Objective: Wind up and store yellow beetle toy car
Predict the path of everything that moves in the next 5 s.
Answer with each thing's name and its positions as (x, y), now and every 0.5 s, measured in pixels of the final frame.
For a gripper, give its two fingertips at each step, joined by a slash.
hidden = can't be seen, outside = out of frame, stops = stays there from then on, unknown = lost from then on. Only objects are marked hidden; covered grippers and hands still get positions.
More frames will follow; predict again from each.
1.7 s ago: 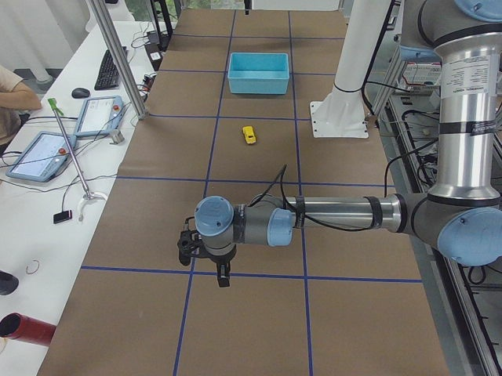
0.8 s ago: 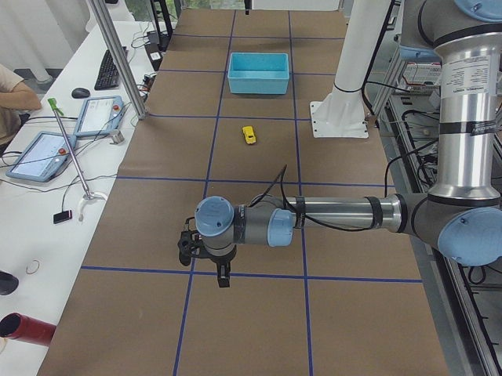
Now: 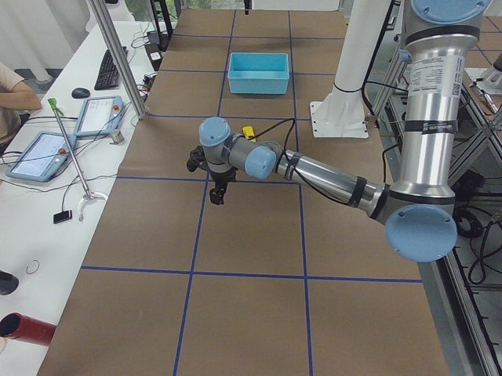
robot's left gripper: (221, 206)/(232, 185) (229, 154)/(245, 142) (242, 135)/(260, 128) (240, 136)/(259, 133) (239, 134)/(257, 131) (237, 130)/(252, 127) (240, 131)/(255, 128) (238, 132)/(253, 129) (240, 132)/(254, 130) (244, 131)/(253, 130) (244, 124)/(254, 123)

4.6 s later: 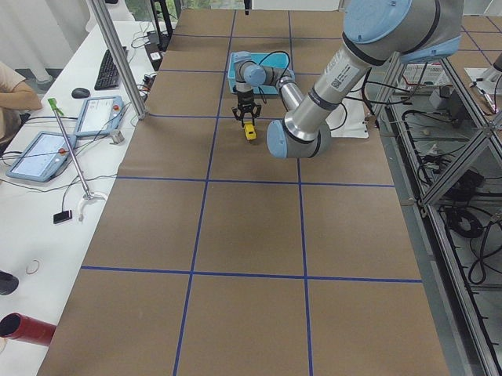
yellow beetle toy car: (249, 130) (247, 138) (245, 145) (243, 153) (243, 157) (243, 160) (243, 164) (243, 166) (243, 168) (244, 172) (244, 175)
robot's left gripper: (244, 129)/(253, 128) (244, 124)/(254, 123) (241, 134)/(251, 134) (239, 146)/(250, 146) (239, 154)/(250, 154) (239, 157)/(249, 158) (239, 158)/(249, 159) (239, 159)/(249, 160) (239, 162)/(250, 162) (239, 165)/(250, 166) (240, 169)/(250, 170)

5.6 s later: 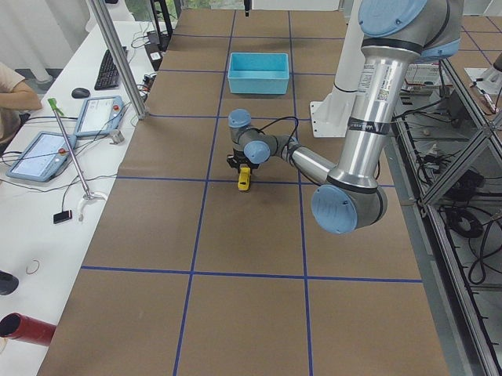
yellow beetle toy car: (244, 179) (244, 183) (244, 188) (245, 193) (245, 199) (246, 205) (245, 211) (243, 216) (239, 219) (233, 209) (224, 171)
robot's left gripper: (240, 174)/(251, 174) (241, 177)/(251, 178) (240, 181)/(251, 181) (241, 187)/(252, 187) (241, 191)/(252, 192) (241, 196)/(252, 197) (242, 201)/(254, 202) (240, 208)/(251, 210) (239, 216)/(250, 218) (228, 203)/(239, 204) (220, 166)/(231, 166)

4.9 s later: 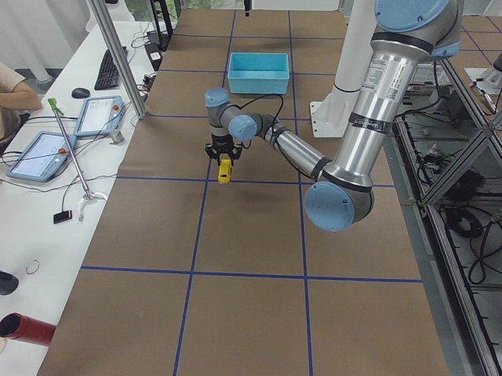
yellow beetle toy car: (224, 171) (225, 171) (226, 172) (227, 172) (228, 174) (229, 175) (229, 177) (229, 179) (230, 181) (230, 184) (230, 186)
robot's left gripper: (219, 170)/(231, 171) (222, 158)/(233, 159) (221, 161)/(231, 162) (222, 165)/(233, 166) (225, 168)/(235, 169) (226, 168)/(236, 169) (226, 170)/(236, 171) (227, 173)/(237, 174) (227, 176)/(238, 177) (228, 178)/(238, 179) (228, 180)/(239, 182)

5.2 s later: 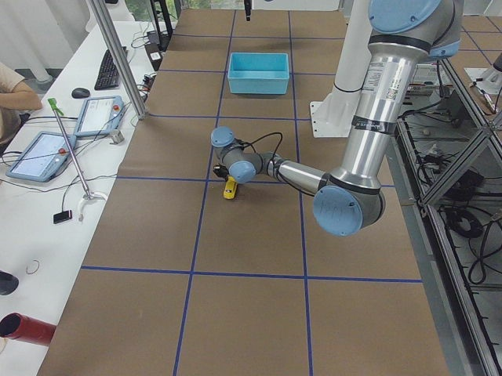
yellow beetle toy car: (231, 187) (231, 190) (230, 192) (229, 194) (229, 196) (235, 177) (248, 135) (254, 119) (257, 108) (260, 101) (260, 101)
robot's left gripper: (228, 181)/(238, 183) (228, 184)/(239, 185) (228, 186)/(238, 187) (227, 188)/(237, 190) (227, 191)/(238, 193) (218, 191)/(235, 193) (206, 197)/(228, 198) (194, 209)/(216, 201) (193, 230)/(205, 209) (213, 262)/(217, 234) (225, 281)/(226, 251)
robot's right gripper: (250, 23)/(249, 17) (250, 23)/(249, 17) (250, 23)/(249, 17) (250, 23)/(248, 17) (249, 23)/(248, 17) (249, 23)/(248, 17) (249, 23)/(248, 17) (250, 23)/(249, 16) (250, 23)/(249, 17) (246, 22)/(244, 16) (241, 22)/(238, 15)

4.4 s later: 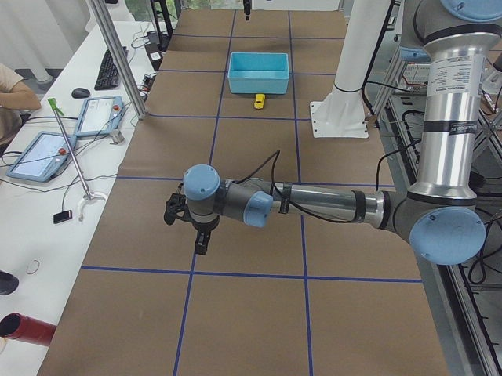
robot's left gripper: (206, 253)/(212, 227) (223, 278)/(225, 249) (226, 285)/(226, 255) stops
robot's right gripper: (248, 23)/(246, 16) (241, 21)/(238, 14) (249, 38)/(241, 30) (262, 60)/(247, 53) (265, 83)/(249, 80) (270, 95)/(253, 92) (271, 96)/(255, 94) (269, 98)/(253, 96) (268, 101)/(252, 99) stops

